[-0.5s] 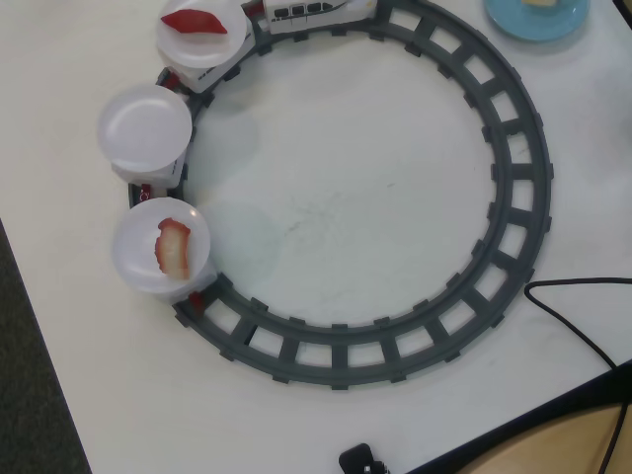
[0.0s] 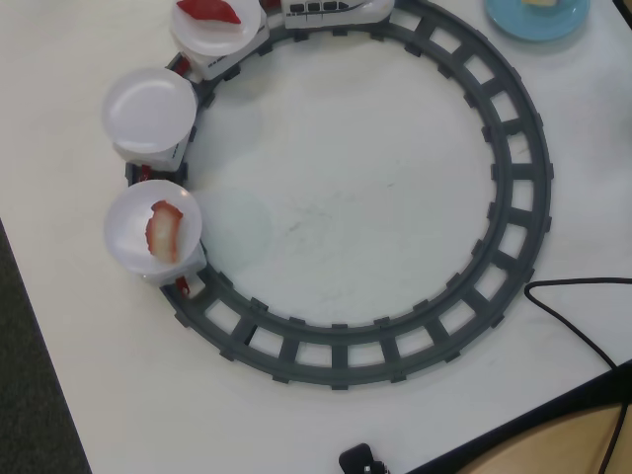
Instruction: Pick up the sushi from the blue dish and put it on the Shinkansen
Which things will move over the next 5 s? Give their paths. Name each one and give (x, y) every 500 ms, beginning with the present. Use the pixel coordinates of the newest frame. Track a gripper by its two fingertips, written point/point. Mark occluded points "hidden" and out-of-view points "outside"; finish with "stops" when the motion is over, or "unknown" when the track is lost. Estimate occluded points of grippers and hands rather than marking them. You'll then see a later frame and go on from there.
white Shinkansen toy engine: (339, 5) (357, 6) (376, 8) (393, 11) (410, 15) (427, 21) (444, 29) (460, 37) (474, 47) (486, 59) (497, 73)
red tuna sushi: (208, 10) (230, 5) (252, 1) hidden hidden hidden hidden hidden hidden hidden hidden
red and white octopus sushi: (164, 231) (158, 213) (152, 195) (150, 176) (148, 157) (149, 138) (153, 118) (158, 99) (166, 82) (175, 66) (187, 50)
white plate on train car: (215, 17) (232, 10) (248, 3) (267, 1) (287, 0) (306, 0) (326, 0) (345, 0) (364, 0) (384, 0) (403, 1)
white plate on train car: (150, 111) (158, 93) (166, 75) (177, 59) (188, 44) (202, 30) (218, 18) (234, 8) (252, 2) (270, 0) (289, 0)
white plate on train car: (153, 227) (149, 208) (144, 189) (143, 169) (142, 149) (145, 129) (151, 110) (158, 90) (166, 73) (177, 57) (191, 42)

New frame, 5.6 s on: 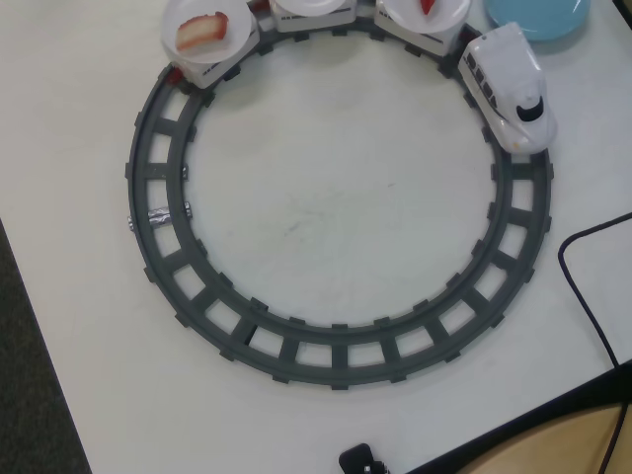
yellow sushi: hidden hidden (626, 85) (608, 97) (557, 39) (482, 1) (463, 3) (453, 17) (460, 25) (470, 34) (485, 43)
white Shinkansen toy engine: (510, 89) (516, 108) (523, 127) (527, 147) (530, 167) (530, 189) (528, 206) (523, 225) (516, 241) (508, 257) (497, 274)
red tuna sushi: (427, 1) (446, 5) (463, 11) (479, 20) (494, 32) (506, 49) (518, 65) (528, 82) (535, 99) (541, 117) (544, 137)
red and white octopus sushi: (201, 32) (216, 19) (232, 7) (247, 1) (269, 0) hidden hidden hidden hidden hidden hidden
white plate on train car: (426, 2) (445, 8) (462, 16) (477, 27) (491, 41) (504, 59) (514, 76) (523, 95) (531, 111) (535, 128) (538, 147)
white plate on train car: (312, 0) (332, 0) (353, 0) (371, 0) (389, 0) (411, 0) (427, 2) (445, 8) (460, 16) (474, 26) (489, 40)
white plate on train car: (206, 25) (222, 14) (239, 5) (257, 0) (275, 0) (297, 0) (316, 0) (334, 0) (352, 0) (371, 0) (390, 0)
robot gripper: outside outside outside (618, 103)/(606, 83) (567, 45)/(555, 24) (493, 7)/(478, 0) (473, 7)/(459, 1) (463, 25)/(446, 8) (470, 32)/(451, 15) (481, 42)/(459, 19) outside

